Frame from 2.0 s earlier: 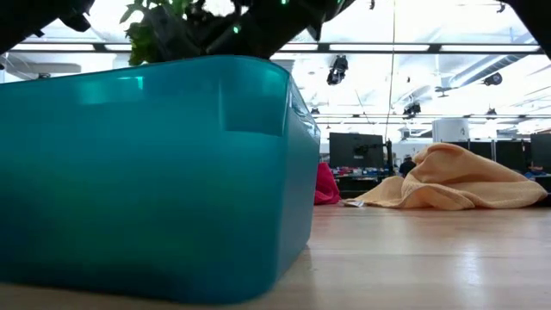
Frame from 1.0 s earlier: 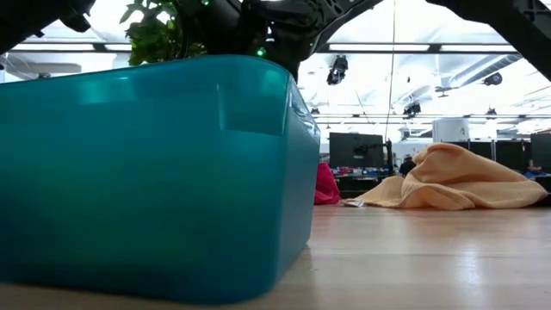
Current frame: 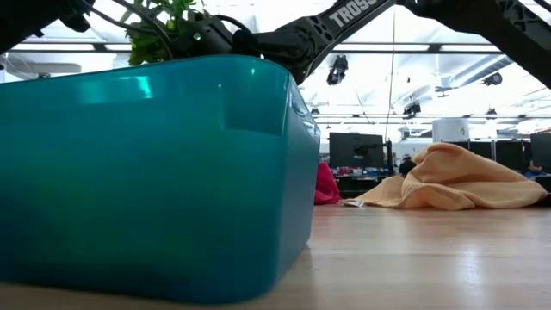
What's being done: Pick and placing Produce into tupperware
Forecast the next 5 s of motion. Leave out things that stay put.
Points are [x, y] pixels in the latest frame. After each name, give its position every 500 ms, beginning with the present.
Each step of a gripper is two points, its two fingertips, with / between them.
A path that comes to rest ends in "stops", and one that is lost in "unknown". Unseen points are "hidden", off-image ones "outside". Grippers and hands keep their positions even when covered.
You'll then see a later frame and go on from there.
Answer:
red bell pepper: hidden hidden hidden hidden [196, 49] [204, 165] [207, 211] stops
robot's left gripper: outside outside outside outside outside outside outside outside outside outside [157, 61]/[155, 56]
robot's right gripper: [133, 194]/[167, 199] [131, 179]/[159, 184] [134, 123]/[161, 134] outside/[161, 47] [161, 54]/[215, 98] [144, 39]/[223, 106] outside outside outside outside outside

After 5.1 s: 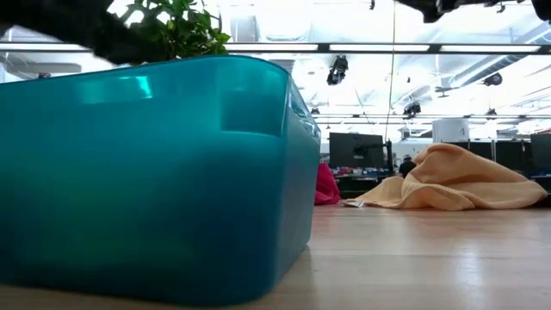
robot's left gripper: [164, 59]/[164, 56] [191, 86]/[198, 94] [202, 77]/[213, 79] [194, 69]/[224, 52] [190, 104]/[233, 85] [176, 144]/[228, 132] [176, 177]/[229, 171] [180, 182]/[230, 178] [191, 181]/[222, 178] [208, 144]/[233, 137] [194, 33]/[215, 2]
robot's right gripper: outside [375, 2]/[377, 2] [381, 7]/[386, 7] [385, 3]/[388, 3] [385, 5]/[388, 4] [385, 6]/[387, 5] [385, 6]/[387, 5] [385, 7]/[387, 6] [384, 12]/[387, 11] [396, 6]/[399, 6] [403, 6]/[405, 5]

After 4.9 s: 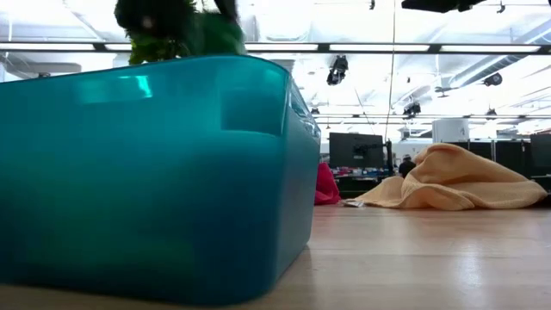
green bell pepper: [215, 46] [145, 51] [88, 105] [59, 207] stops
robot's left gripper: [209, 52]/[231, 26] [151, 33]/outside [152, 71]/[160, 17] [281, 7]/outside outside outside outside outside outside outside outside
robot's right gripper: [403, 6]/[405, 5] [403, 5]/[405, 5] [402, 5]/[405, 5] [402, 5]/[405, 5] [403, 6]/[405, 5] [403, 6]/[405, 5] [402, 7]/[405, 6] [401, 12]/[404, 12] outside outside outside

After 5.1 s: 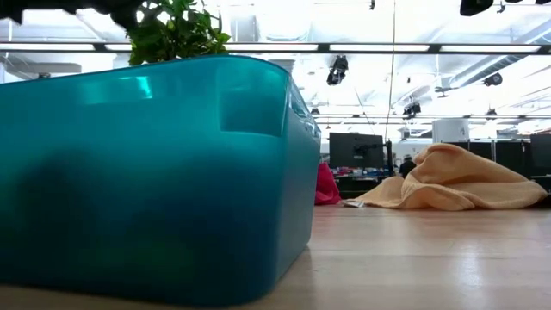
robot's left gripper: outside [126, 14]/[126, 14] [136, 54]/[136, 54] [138, 71]/[138, 71] stops
robot's right gripper: outside outside outside outside outside [438, 26]/[437, 27] [428, 57]/[427, 58] [427, 66]/[426, 67] [433, 61]/[432, 61] [431, 83]/[431, 83] [431, 83]/[431, 83]

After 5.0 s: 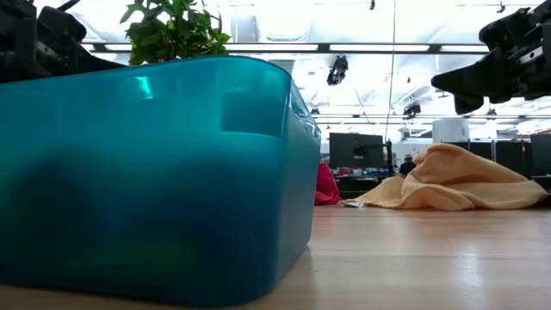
robot's left gripper: [136, 73]/[136, 73] [134, 73]/[134, 73] [134, 75]/[134, 75] [136, 83]/[136, 83] [137, 88]/[137, 88] [138, 93]/[138, 93] stops

